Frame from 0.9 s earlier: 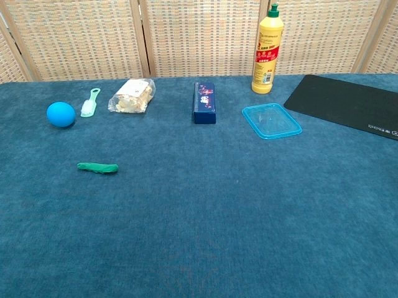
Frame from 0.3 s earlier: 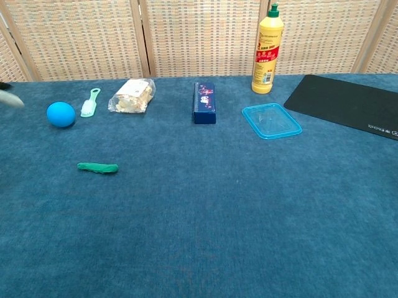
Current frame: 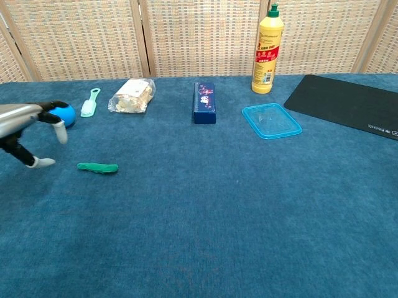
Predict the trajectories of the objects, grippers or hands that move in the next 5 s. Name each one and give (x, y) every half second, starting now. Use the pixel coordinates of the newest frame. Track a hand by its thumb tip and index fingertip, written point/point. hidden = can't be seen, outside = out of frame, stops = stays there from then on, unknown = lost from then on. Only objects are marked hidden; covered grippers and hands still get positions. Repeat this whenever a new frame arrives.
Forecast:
green modelling clay strip: (98, 168) (98, 168) (98, 168) (99, 167) (99, 163) (123, 144) (194, 122) (260, 113) (279, 110) stops
left robot hand: (55, 161)/(64, 143) (78, 164)/(85, 155) (86, 169)/(92, 162) (90, 170)/(95, 164) (90, 164)/(95, 160) (113, 148)/(117, 144) (183, 132)/(186, 127) (246, 126)/(249, 121) (264, 124)/(267, 119) (265, 128)/(268, 122) (269, 128)/(270, 122)
right robot hand: outside outside outside outside outside outside (354, 121)/(312, 54) (322, 118)/(286, 63) (299, 118)/(272, 77) (288, 112)/(271, 82) (288, 109)/(274, 86)

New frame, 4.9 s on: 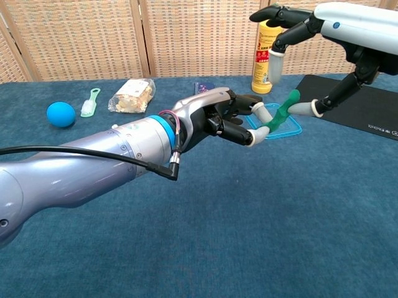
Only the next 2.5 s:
green modelling clay strip: (281, 113) (280, 108) (280, 103) (278, 93) (296, 81) (329, 80)
left robot hand: (269, 129)/(271, 123) (268, 125)/(270, 119) (264, 122)/(265, 116) (245, 115)/(246, 111) (182, 97)/(184, 93) (124, 80)/(127, 76)
right robot hand: (288, 110)/(274, 84) (287, 105)/(277, 92) (291, 96)/(282, 90) (302, 80)/(293, 79) (323, 62)/(314, 64) (339, 60)/(330, 65)

